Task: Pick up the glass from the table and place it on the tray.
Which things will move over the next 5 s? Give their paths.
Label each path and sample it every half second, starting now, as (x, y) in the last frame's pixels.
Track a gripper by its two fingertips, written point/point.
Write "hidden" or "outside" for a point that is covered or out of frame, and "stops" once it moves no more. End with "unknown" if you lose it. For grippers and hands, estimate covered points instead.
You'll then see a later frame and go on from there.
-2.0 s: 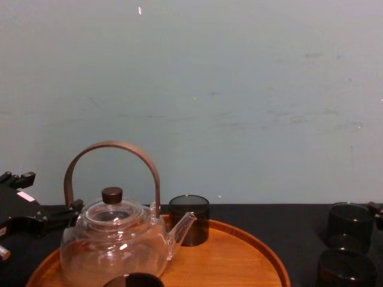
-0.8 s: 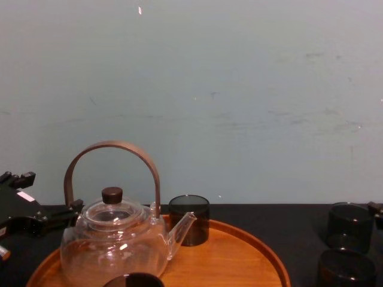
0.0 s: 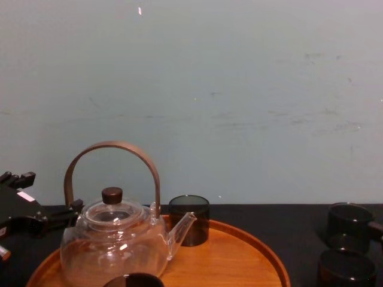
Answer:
dark tinted glass: (347, 277) (347, 277) (347, 277) (347, 277) (347, 277) (347, 277) (344, 277) (340, 276) (331, 270) (300, 252) (260, 250)
right gripper: (370, 229)/(382, 208) (358, 265)/(382, 239) (353, 283)/(382, 254) outside (344, 286)/(382, 266) (324, 286)/(363, 263) (319, 286)/(356, 264) (313, 286)/(349, 264) (303, 281)/(338, 257) (273, 263)/(306, 235) (234, 263)/(268, 232)

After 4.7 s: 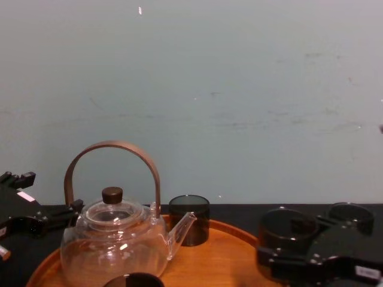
dark tinted glass: (287, 245) (242, 253) (213, 267) (206, 277) (207, 283) (208, 286) stops
right gripper: (260, 255)/(294, 226) (216, 269)/(251, 235) (187, 282)/(223, 250) (180, 286)/(216, 263) (181, 286)/(217, 271) (182, 286)/(217, 277) (181, 286)/(218, 278) (182, 286)/(221, 276) (194, 286)/(235, 277) (227, 286)/(266, 281) (279, 281)/(317, 265)

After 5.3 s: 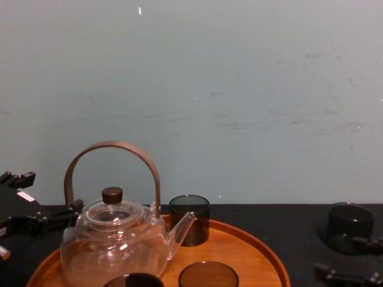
right gripper: (319, 271)/(355, 244) (349, 249)/(382, 225) (362, 242)/(382, 220) (358, 232)/(382, 212) (347, 228)/(382, 210) (337, 227)/(374, 215) (328, 224)/(365, 212) (326, 223)/(361, 211) stops

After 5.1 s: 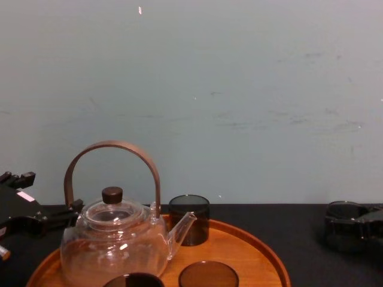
dark tinted glass: (347, 227) (348, 228) (346, 218) (332, 205) (302, 202) (271, 206) (250, 214) (233, 224) (230, 232) (230, 237) (230, 238)
right gripper: (327, 223)/(361, 211) (329, 223)/(362, 211) (327, 214)/(361, 202) (313, 202)/(347, 188) (283, 199)/(317, 185) (252, 205)/(285, 189) (230, 214)/(264, 196) (214, 223)/(247, 204) (210, 232)/(243, 212) (210, 237)/(243, 216) (210, 238)/(243, 218)

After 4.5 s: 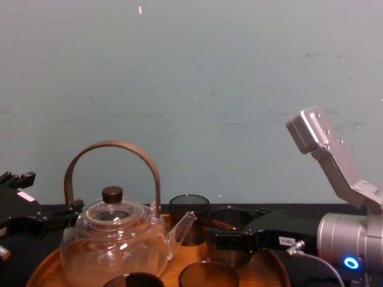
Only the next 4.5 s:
dark tinted glass: (230, 237) (230, 238) (230, 239) (231, 242) (231, 246) stops
right gripper: (210, 237)/(243, 216) (210, 238)/(243, 218) (210, 239)/(243, 219) (211, 239)/(245, 219) (212, 239)/(247, 218) (224, 249)/(258, 228) (244, 250)/(278, 227) (278, 234)/(314, 215) (313, 218)/(351, 202) (333, 208)/(372, 194)

